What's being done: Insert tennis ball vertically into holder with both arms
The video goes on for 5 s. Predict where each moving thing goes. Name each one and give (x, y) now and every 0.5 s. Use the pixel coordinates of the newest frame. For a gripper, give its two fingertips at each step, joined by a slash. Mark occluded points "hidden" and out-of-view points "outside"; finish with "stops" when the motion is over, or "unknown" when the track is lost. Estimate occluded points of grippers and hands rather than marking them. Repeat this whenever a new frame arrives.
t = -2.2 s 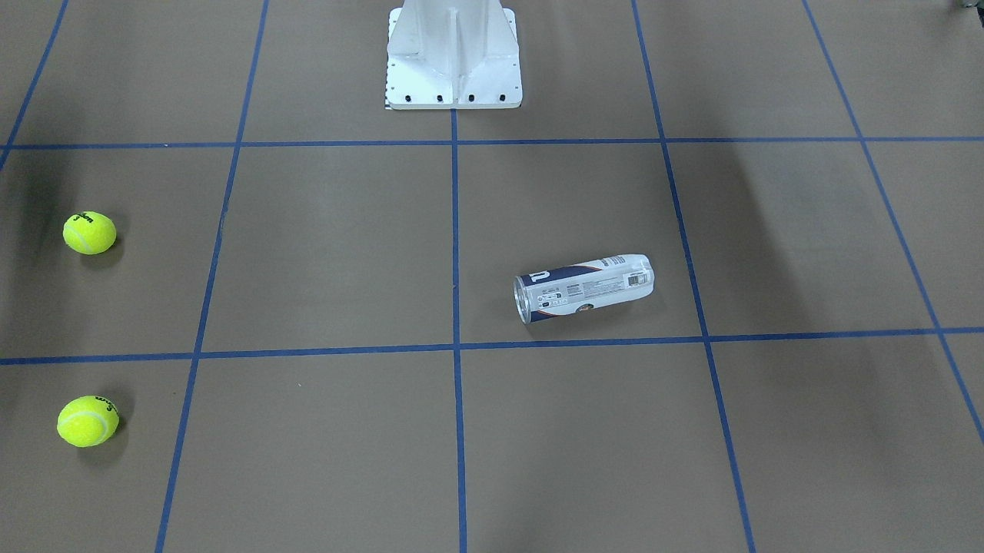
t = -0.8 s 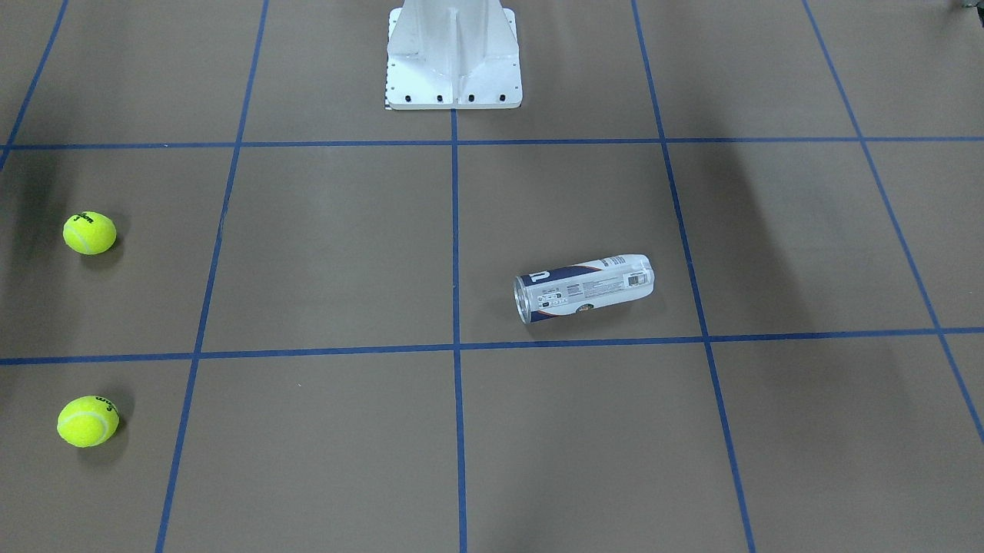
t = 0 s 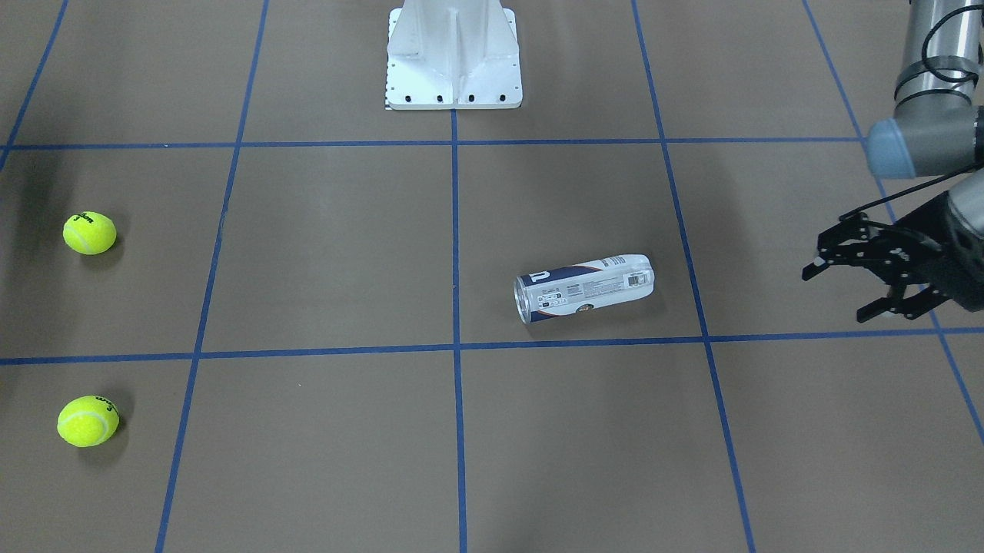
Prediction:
robot's left gripper: (856, 316)/(805, 278) (747, 321)/(699, 278) (643, 308)/(601, 258) (603, 320)/(568, 264) (559, 317)/(531, 261) (539, 315)/(517, 264) (539, 305)/(520, 255) (530, 306)/(514, 258) (530, 309)/(516, 262) (530, 311)/(516, 264) (528, 316)/(514, 269)

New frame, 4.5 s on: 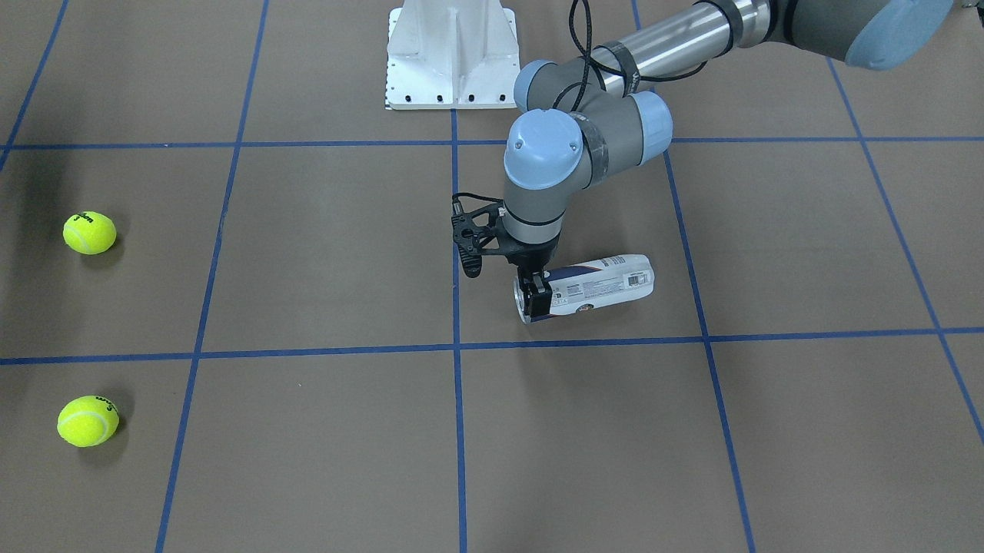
tennis ball can: (584, 287) (584, 287) (584, 287) (584, 287) (583, 287) (573, 288) (564, 289) (515, 285) (466, 281) (436, 267) (428, 248)
robot's left gripper: (530, 311)/(516, 264) (528, 316)/(514, 269) (529, 317)/(515, 271) (529, 323)/(515, 276) (529, 325)/(515, 279) (523, 325)/(512, 286) (507, 322)/(491, 280) (459, 309)/(431, 266) (452, 297)/(416, 253) (441, 274)/(404, 233) (434, 245)/(402, 205)

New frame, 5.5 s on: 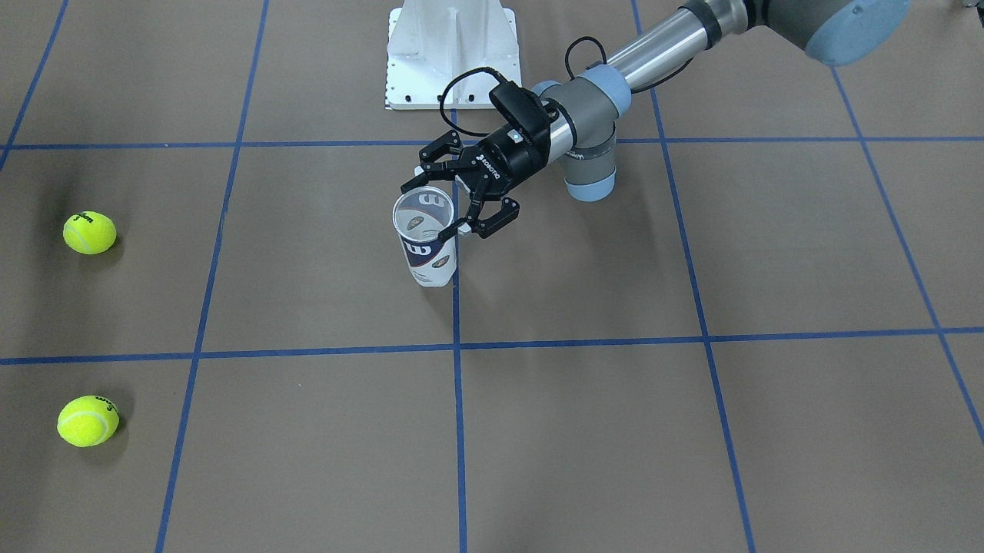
tennis ball can: (426, 237) (435, 243) (444, 249) stops
yellow tennis ball: (89, 233) (89, 233) (89, 233) (89, 233) (89, 233) (89, 233) (91, 231) (95, 227) (99, 224) (171, 204) (258, 180)
robot's left gripper: (436, 237)/(404, 196) (459, 247)/(421, 210) (470, 250)/(431, 214) (466, 246)/(427, 211) stops
robot's right gripper: outside outside (1, 258)/outside (36, 242)/outside (104, 225)/(50, 235) (123, 225)/(67, 231) (121, 232)/(63, 236) (117, 237)/(75, 240) (122, 228)/(83, 231) (169, 215)/(126, 215) (281, 183)/(238, 180)

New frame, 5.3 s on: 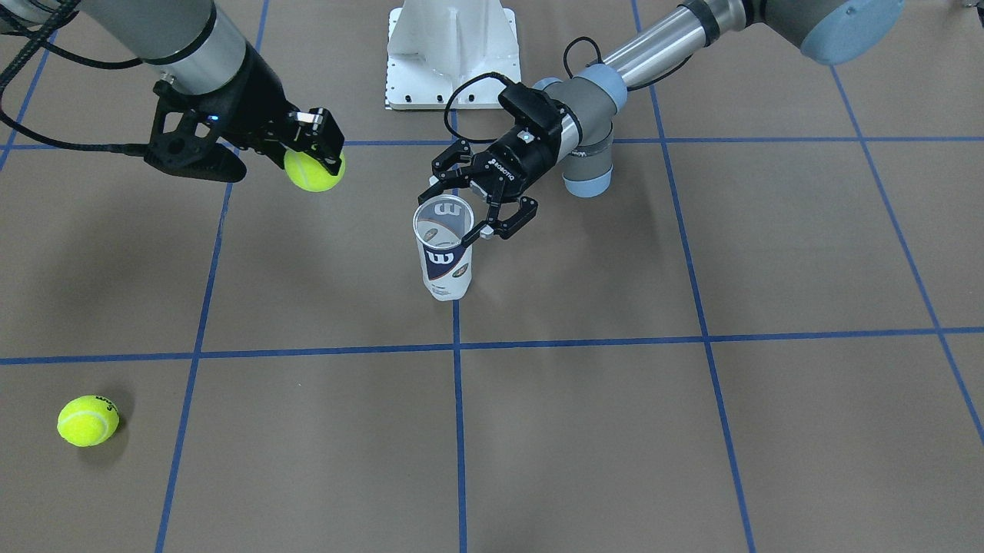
yellow tennis ball: (315, 164) (374, 180) (403, 188) (429, 196) (440, 199) (445, 199) (449, 200) (450, 200) (450, 201) hidden hidden
robot's right gripper: (338, 171)/(294, 167) (398, 186)/(353, 180) (436, 204)/(390, 196) (455, 205)/(409, 197) (467, 204)/(422, 196) (469, 206)/(425, 198) (471, 209)/(427, 200) (473, 208)/(429, 200) (473, 209)/(430, 201) (474, 211)/(428, 203) (487, 215)/(425, 205)

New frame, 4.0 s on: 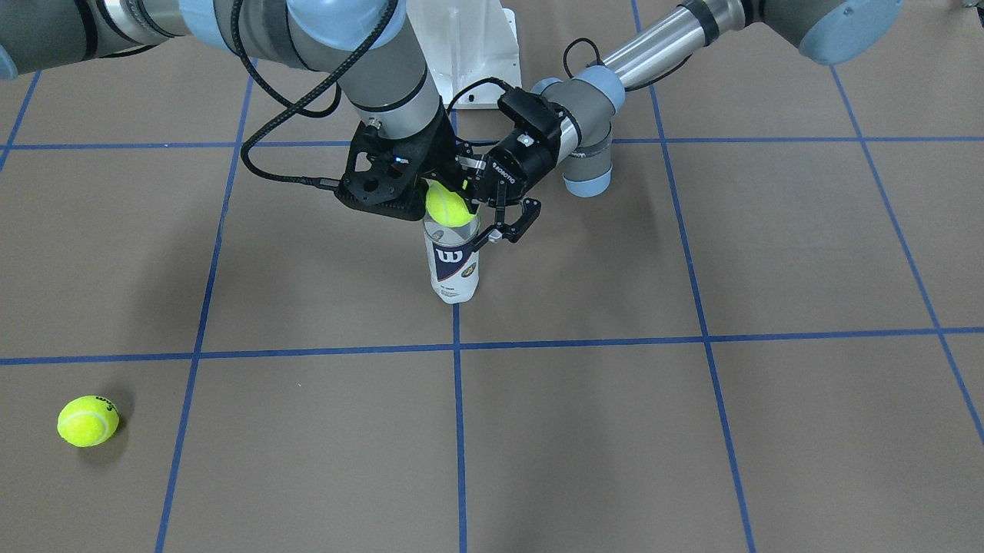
robot's right gripper: (473, 209)/(430, 201) (473, 211)/(428, 203) (487, 215)/(425, 205) (486, 216)/(424, 206) (439, 222)/(377, 210) (280, 293)/(217, 277) (145, 374)/(81, 353) (118, 405)/(54, 393) (117, 410)/(52, 400) (124, 412)/(59, 402) (116, 413)/(75, 407)

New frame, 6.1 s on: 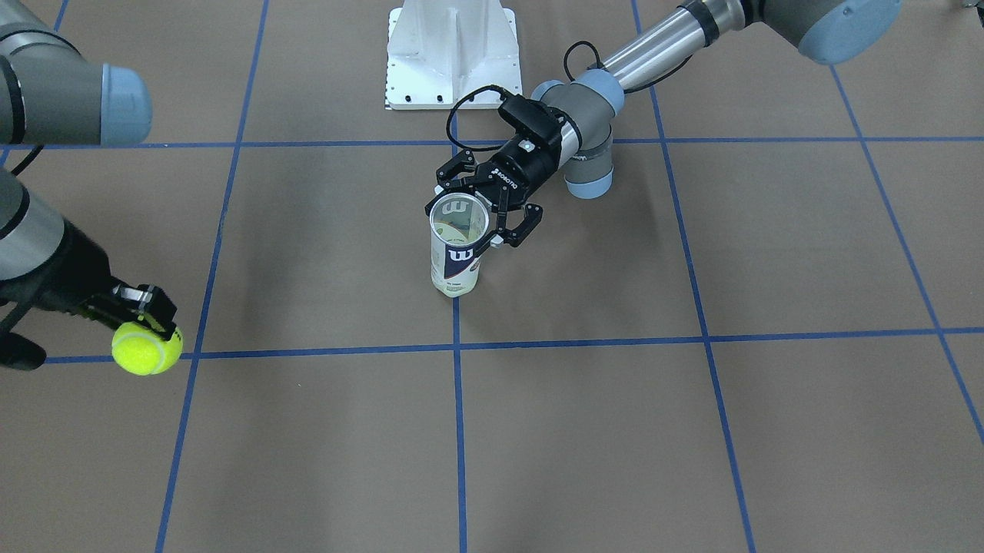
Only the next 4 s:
yellow tennis ball: (148, 344) (259, 286) (371, 227) (456, 194) (468, 221) (462, 212) (458, 221) (454, 234) (450, 246)
robot's right gripper: (170, 336)/(128, 329) (311, 233)/(273, 227) (423, 172)/(384, 167) (483, 189)/(444, 184) (488, 214)/(450, 208) (482, 198)/(445, 194) (476, 203)/(437, 198) (485, 198)/(425, 190) (472, 209)/(412, 200)

